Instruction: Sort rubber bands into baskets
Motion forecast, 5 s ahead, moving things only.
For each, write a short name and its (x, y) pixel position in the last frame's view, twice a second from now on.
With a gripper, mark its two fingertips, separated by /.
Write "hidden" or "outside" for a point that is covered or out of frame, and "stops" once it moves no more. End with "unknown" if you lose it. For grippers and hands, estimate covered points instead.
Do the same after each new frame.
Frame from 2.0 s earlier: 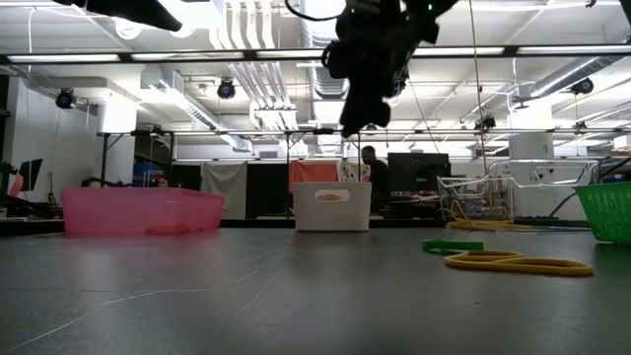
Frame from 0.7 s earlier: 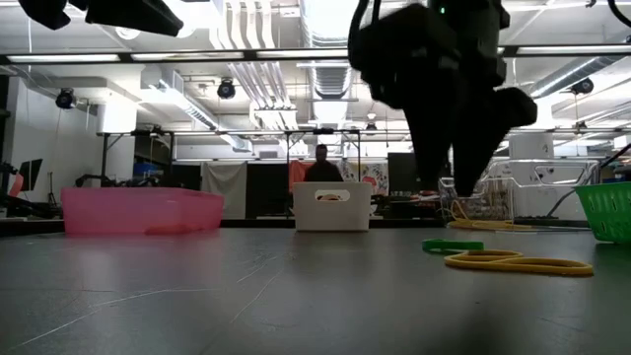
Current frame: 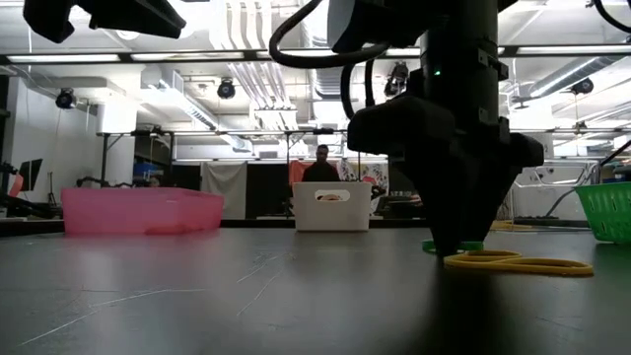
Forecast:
green rubber band: (453, 247) (453, 246) (570, 129) hidden hidden hidden hidden hidden hidden hidden hidden
large yellow rubber band: (518, 262) (518, 262) (518, 262) (518, 262) (518, 262) (518, 262) (518, 262) (507, 252) (493, 252) (482, 261) (475, 259)
left gripper: (185, 24)/(177, 36) (191, 32)/(184, 42) (197, 35)/(190, 46) (199, 33)/(193, 41) (201, 30)/(196, 36) stops
right gripper: (447, 257)/(470, 250) (445, 249)/(453, 247) (567, 129)/(572, 127) outside outside (513, 227)/(482, 224) (512, 250)/(483, 246) (495, 230)/(479, 225) (464, 185)/(458, 182) (434, 159)/(429, 156) (442, 229)/(433, 224)

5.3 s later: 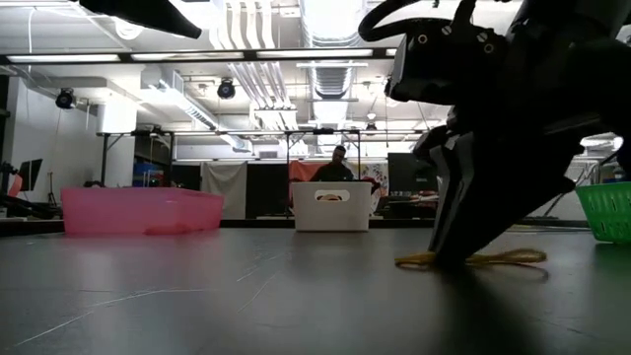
large yellow rubber band: (471, 258) (475, 240) (479, 233) (484, 225) (492, 224) stops
left gripper: (201, 32)/(196, 37) (202, 30)/(197, 36) (203, 27)/(199, 32) (205, 24)/(202, 29) (187, 9)/(183, 12) (155, 7)/(153, 10) (147, 29)/(146, 33) (161, 66)/(160, 71) (164, 79)/(163, 84) (162, 65)/(161, 71) (162, 64)/(161, 70)
right gripper: (446, 266)/(436, 260) (454, 233)/(450, 228) (465, 190)/(468, 185) (475, 147)/(486, 142) (425, 95)/(428, 89) (426, 70)/(423, 64) (474, 67)/(472, 63) (495, 58)/(493, 54) (499, 57)/(498, 53) (496, 64)/(495, 59) (496, 64)/(495, 59)

